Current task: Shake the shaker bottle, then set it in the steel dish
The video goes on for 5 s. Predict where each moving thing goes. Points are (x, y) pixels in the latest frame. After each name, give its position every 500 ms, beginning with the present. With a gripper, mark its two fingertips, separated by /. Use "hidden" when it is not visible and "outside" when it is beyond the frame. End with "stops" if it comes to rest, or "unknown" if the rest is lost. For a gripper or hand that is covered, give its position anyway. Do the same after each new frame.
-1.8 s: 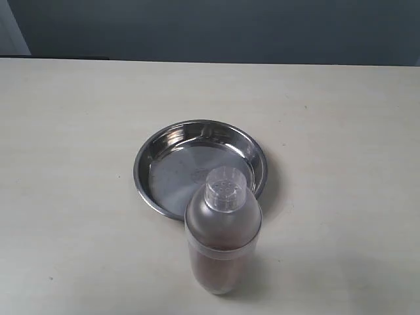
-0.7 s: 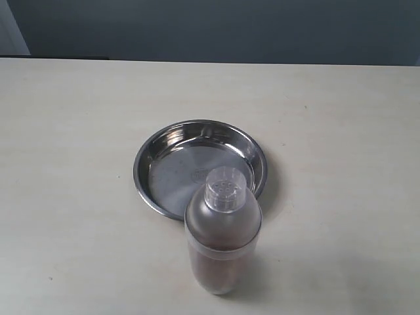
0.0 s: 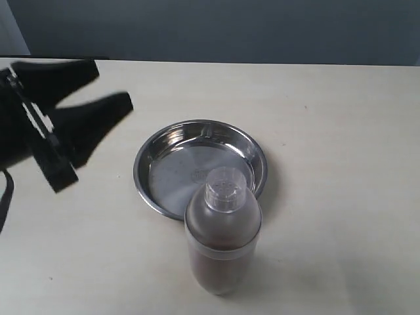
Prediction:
robot's left gripper: (103, 63)/(134, 97) (132, 126)/(150, 168) (139, 151)/(160, 214) (143, 151)/(159, 222) (149, 114)/(170, 185) (197, 120)/(222, 186) (233, 141)/(260, 207) (243, 171)/(261, 246) (242, 208)/(254, 281) (239, 205)/(254, 275) (237, 201)/(254, 269)

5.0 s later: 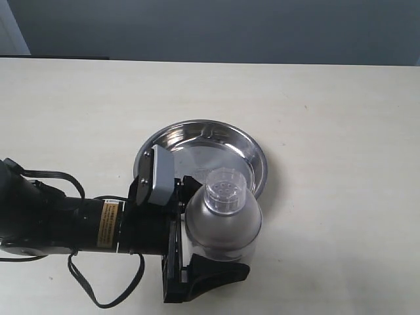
clear plastic shaker bottle: (223, 232) (223, 232) (228, 217) (209, 138) (194, 72) (190, 61) (184, 58) (194, 68) (200, 60) (201, 82) (201, 95)
robot's left gripper: (237, 201)/(254, 269) (235, 209)/(252, 274) (239, 208)/(256, 258) (242, 159)/(264, 214) (193, 102)/(230, 137) (189, 57)/(231, 93) (195, 42)/(238, 78) (202, 48)/(244, 82) (204, 61)/(249, 91) (203, 100)/(245, 136) (200, 101)/(243, 134)

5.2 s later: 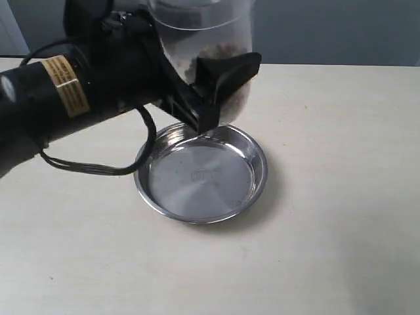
clear plastic shaker bottle: (205, 30) (207, 92) (209, 67) (205, 86) (198, 75) (191, 55) (184, 43) (179, 66) (179, 84) (192, 100) (196, 117)
robot's left gripper: (208, 28)/(263, 64) (201, 82)/(249, 117) (197, 64)/(249, 94) (203, 31)/(262, 60) (181, 63)/(236, 85) (166, 98)/(217, 122) (177, 35)/(235, 54) (205, 99)/(256, 128) (194, 84)/(247, 113) outside/(251, 20) outside/(248, 9)

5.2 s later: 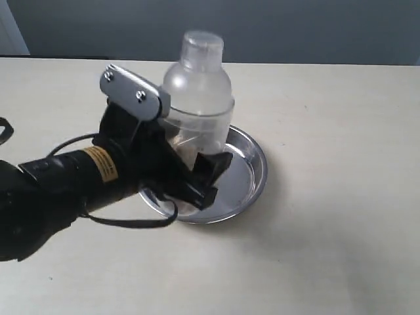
clear plastic shaker bottle: (195, 123) (194, 7) (171, 43) (184, 107) (202, 7) (196, 11) (193, 31) (201, 46) (203, 55) (201, 77) (196, 99)
robot's left gripper: (185, 118)/(234, 146) outside (168, 31)/(230, 50) (181, 109)/(231, 131) (198, 103)/(247, 132) (192, 74)/(246, 98) (194, 108)/(245, 130) (199, 35)/(260, 52) (201, 40)/(261, 66) (194, 77)/(247, 99) (196, 101)/(245, 121)

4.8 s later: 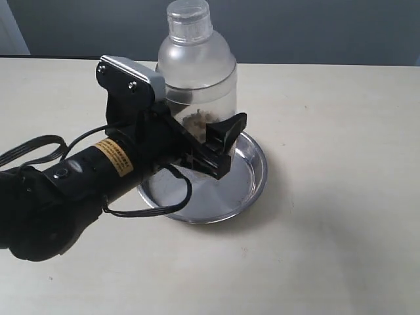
clear plastic shaker bottle: (198, 91) (192, 111) (196, 122) (194, 121) (191, 129) (196, 133) (197, 133) (200, 135) (205, 138) stops
robot's left gripper: (194, 91)/(244, 112) (184, 110)/(231, 125) (187, 118)/(232, 130) (185, 119)/(230, 134) (181, 122)/(224, 134) (188, 129)/(230, 144) (195, 130)/(237, 150) (190, 129)/(232, 146) (199, 127)/(244, 148) (194, 114)/(240, 134) (195, 90)/(245, 111)

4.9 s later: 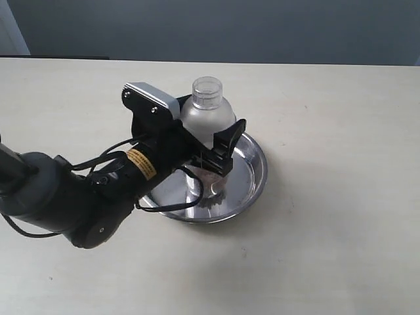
robot's left gripper: (196, 96)/(244, 117) (184, 38)/(238, 60) (141, 2)/(141, 2) outside (25, 40)/(25, 40) outside outside outside outside stops

